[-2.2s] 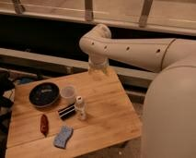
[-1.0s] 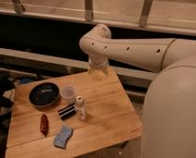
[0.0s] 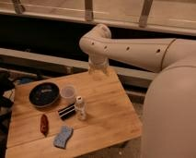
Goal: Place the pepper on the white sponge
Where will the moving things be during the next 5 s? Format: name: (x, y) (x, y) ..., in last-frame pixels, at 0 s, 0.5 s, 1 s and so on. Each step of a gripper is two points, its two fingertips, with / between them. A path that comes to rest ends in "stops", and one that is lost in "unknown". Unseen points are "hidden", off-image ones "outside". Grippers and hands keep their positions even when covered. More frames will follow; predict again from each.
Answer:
robot's right gripper: (92, 75)/(110, 76) (92, 75)/(110, 76) (92, 75)/(110, 76) (92, 75)/(110, 76) (92, 75)/(110, 76) (91, 74)/(111, 75) (80, 74)/(107, 71) (75, 76)/(102, 73) (71, 79)/(98, 75) (69, 82)/(96, 77) (57, 92)/(85, 85)

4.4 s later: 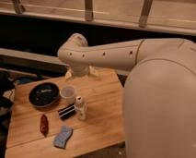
robot's right gripper: (70, 82)/(97, 78) (61, 89)/(88, 83) (44, 108)/(73, 97) (31, 126)/(61, 107) (32, 125)/(62, 107) (30, 128)/(61, 110) (31, 129)/(61, 111) (27, 128)/(56, 110) (28, 122)/(56, 106) (28, 117)/(56, 104) (29, 118)/(57, 104)

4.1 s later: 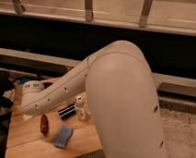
robot's right gripper: (29, 120)/(56, 104) (27, 122)/(55, 106) (29, 117)/(57, 104) (27, 121)/(54, 105) (26, 122)/(53, 107) (26, 124)/(53, 109) (27, 125)/(54, 110) (28, 127)/(55, 112) (29, 128)/(55, 113) (24, 130)/(51, 114) (27, 133)/(50, 119)

